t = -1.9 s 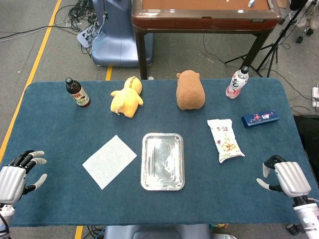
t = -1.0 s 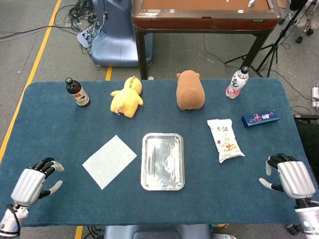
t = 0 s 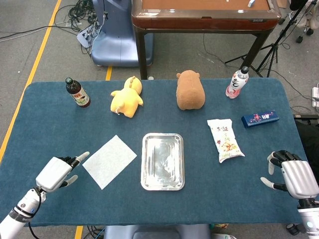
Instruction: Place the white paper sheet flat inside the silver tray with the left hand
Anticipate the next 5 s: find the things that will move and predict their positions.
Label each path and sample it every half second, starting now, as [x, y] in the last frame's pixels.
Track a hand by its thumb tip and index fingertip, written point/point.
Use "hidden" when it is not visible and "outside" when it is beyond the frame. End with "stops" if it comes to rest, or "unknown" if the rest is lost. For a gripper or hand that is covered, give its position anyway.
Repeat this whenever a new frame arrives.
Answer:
left robot hand: [77, 176]/[88, 153] [81, 176]/[91, 158] [84, 176]/[93, 162] [84, 177]/[93, 163] [84, 178]/[94, 163] [84, 178]/[93, 162] [86, 178]/[95, 163] [87, 177]/[95, 163] [89, 177]/[96, 164] [92, 172]/[98, 163] [95, 166]/[97, 162]

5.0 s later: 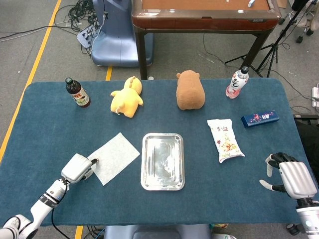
white paper sheet: [112, 158] [112, 159] [113, 159] [114, 160] [114, 159] [114, 157] [116, 157] [120, 161] [123, 167] [125, 172] [129, 180]
left robot hand: [95, 166]/[97, 162] [95, 167]/[96, 164] [94, 169]/[95, 166] [94, 168]/[95, 166] [93, 166]/[94, 163] [95, 161]/[97, 159] [96, 158]/[98, 155] [100, 162]/[101, 160] [103, 169]/[104, 167] [106, 176]/[107, 174] [113, 183]/[115, 180]

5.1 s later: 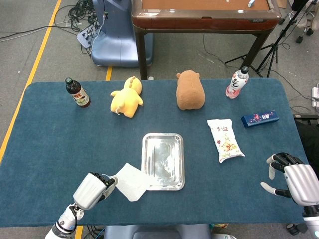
white paper sheet: [130, 182] [137, 186] [140, 183] [143, 176] [143, 167] [142, 159] [144, 160] [147, 168] [151, 167] stops
left robot hand: [115, 184]/[117, 181] [122, 188]/[124, 185] [126, 185]/[128, 182] [129, 178]/[131, 175] [128, 170]/[130, 166] [128, 163]/[130, 159] [131, 167]/[133, 162] [135, 176]/[137, 171] [135, 180]/[140, 169] [130, 179]/[137, 165] [129, 178]/[143, 169]

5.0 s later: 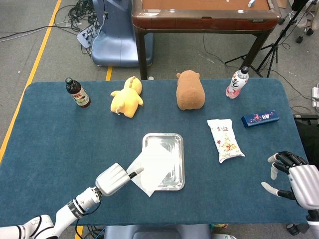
white paper sheet: [151, 167] [151, 167] [151, 167] [151, 167] [151, 167] [151, 167] [153, 167] [155, 166] [156, 164] [158, 163] [158, 162]
left robot hand: [129, 178]/[143, 169] [132, 181]/[146, 174] [139, 185]/[152, 180] [141, 184]/[152, 178] [141, 183]/[150, 177] [143, 184]/[151, 178] [146, 185]/[154, 179] [149, 183]/[156, 178] [151, 182]/[158, 176] [153, 180]/[160, 174] [154, 179]/[161, 173]
right robot hand: [263, 183]/[274, 178] [264, 184]/[276, 179] [267, 182]/[279, 177] [272, 181]/[284, 176] [273, 181]/[285, 176] [273, 181]/[285, 176] [274, 180]/[287, 175] [278, 178]/[291, 174] [281, 177]/[295, 173] [283, 176]/[297, 172] [284, 176]/[298, 172]

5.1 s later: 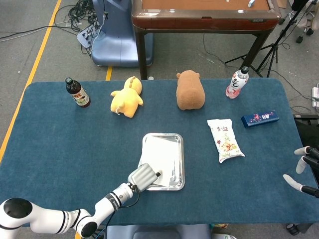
left robot hand: [154, 178]/[161, 172] [149, 175]/[156, 169] [142, 175]/[149, 168] [143, 179]/[150, 173] [148, 181]/[155, 176] [149, 180]/[156, 174] [149, 180]/[156, 174] [148, 183]/[156, 176] [145, 176]/[152, 168] [144, 179]/[152, 171] [143, 181]/[151, 174]

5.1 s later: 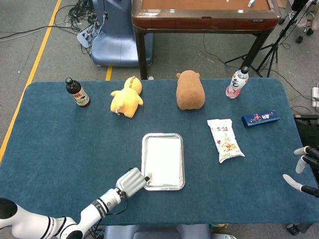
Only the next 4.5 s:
left robot hand: [143, 181]/[151, 174] [143, 183]/[151, 178] [143, 185]/[151, 179] [143, 184]/[151, 178] [143, 184]/[152, 177] [134, 180]/[145, 169] [111, 173]/[122, 160] [74, 168]/[81, 160] [45, 171]/[51, 167] [33, 174]/[38, 171]
right robot hand: [284, 176]/[298, 172] [284, 175]/[298, 172] [284, 176]/[298, 172] [285, 176]/[299, 172] [285, 175]/[299, 172] [283, 176]/[296, 172] [279, 177]/[292, 173] [274, 179]/[286, 175] [269, 181]/[279, 176] [265, 182]/[274, 176]

